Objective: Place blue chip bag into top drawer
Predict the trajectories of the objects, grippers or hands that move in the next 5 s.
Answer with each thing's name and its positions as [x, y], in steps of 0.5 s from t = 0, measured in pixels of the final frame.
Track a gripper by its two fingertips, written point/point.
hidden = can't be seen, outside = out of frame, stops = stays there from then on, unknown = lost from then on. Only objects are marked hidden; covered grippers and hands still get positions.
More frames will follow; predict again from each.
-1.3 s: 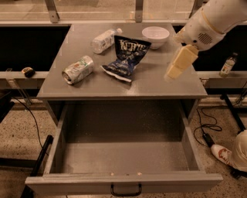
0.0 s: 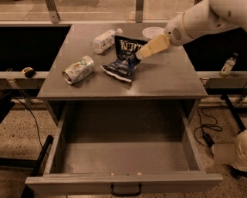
blue chip bag: [126, 58] [126, 58] [126, 58] [123, 60] [120, 61] [125, 61] [138, 61] [145, 66] [139, 77] [132, 88] [131, 92]
robot gripper: [137, 56]/[151, 44] [132, 55]/[145, 46] [132, 56]/[144, 47] [135, 55]/[141, 49] [138, 52]/[139, 50] [142, 49]/[144, 47] [157, 46]/[158, 44] [165, 49]/[166, 46] [157, 58]/[159, 54] [149, 67]/[151, 62] [147, 70]/[149, 65]

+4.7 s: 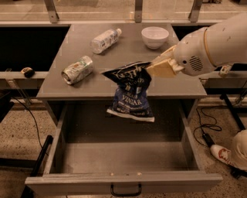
blue chip bag: [130, 92] [132, 98] [137, 113] [141, 125] [142, 129] [140, 136] [137, 141] [136, 143] [135, 144] [138, 142] [142, 140]
robot gripper: [146, 70]/[149, 65] [148, 76]/[151, 71] [153, 94]/[155, 89] [159, 109]/[160, 103] [160, 114]/[162, 108] [157, 122]/[159, 117] [153, 130]/[155, 125] [152, 132]/[154, 126] [151, 133]/[152, 128] [146, 142]/[160, 120] [149, 153]/[175, 113]

